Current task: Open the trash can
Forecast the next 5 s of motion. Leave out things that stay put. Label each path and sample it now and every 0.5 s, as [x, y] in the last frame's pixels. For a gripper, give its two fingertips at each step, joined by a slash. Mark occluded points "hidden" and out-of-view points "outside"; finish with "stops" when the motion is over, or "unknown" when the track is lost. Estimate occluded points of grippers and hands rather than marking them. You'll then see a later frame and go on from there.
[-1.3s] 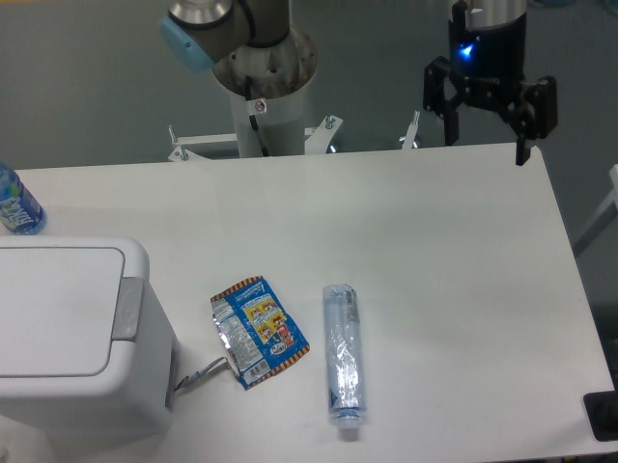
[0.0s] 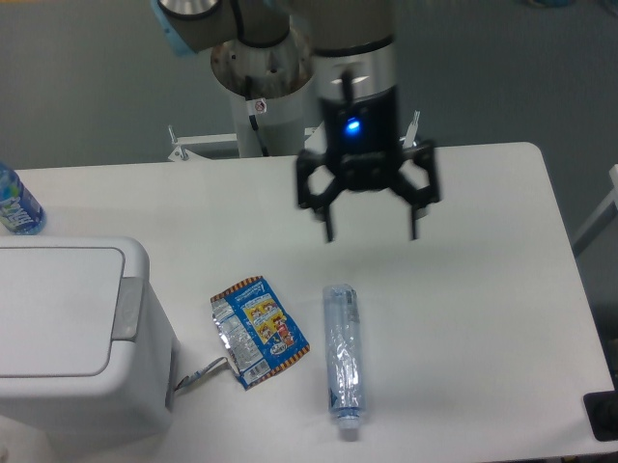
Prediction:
gripper: [412, 237]/[334, 241] [290, 287]/[212, 288] [234, 320]/[154, 324] [208, 327]/[129, 329] [203, 325]/[123, 328] [205, 324]/[124, 327] [207, 326]/[127, 329] [210, 326]/[130, 330] [217, 327]/[137, 331] stops

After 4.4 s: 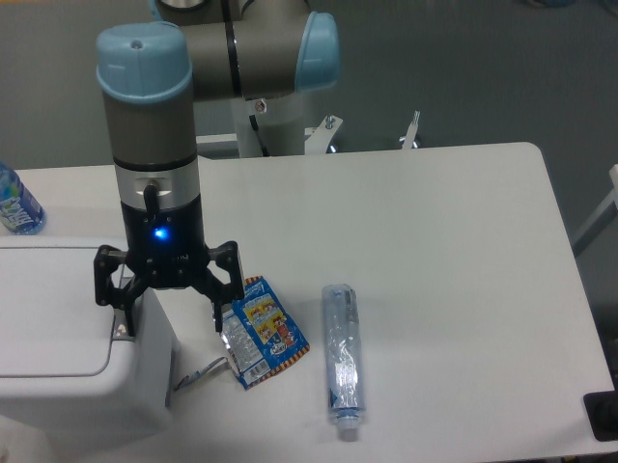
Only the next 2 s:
gripper: [218, 327]/[138, 331] [218, 328]/[139, 332] [219, 327]/[140, 332] [220, 328]/[140, 332] [280, 318]/[196, 330]

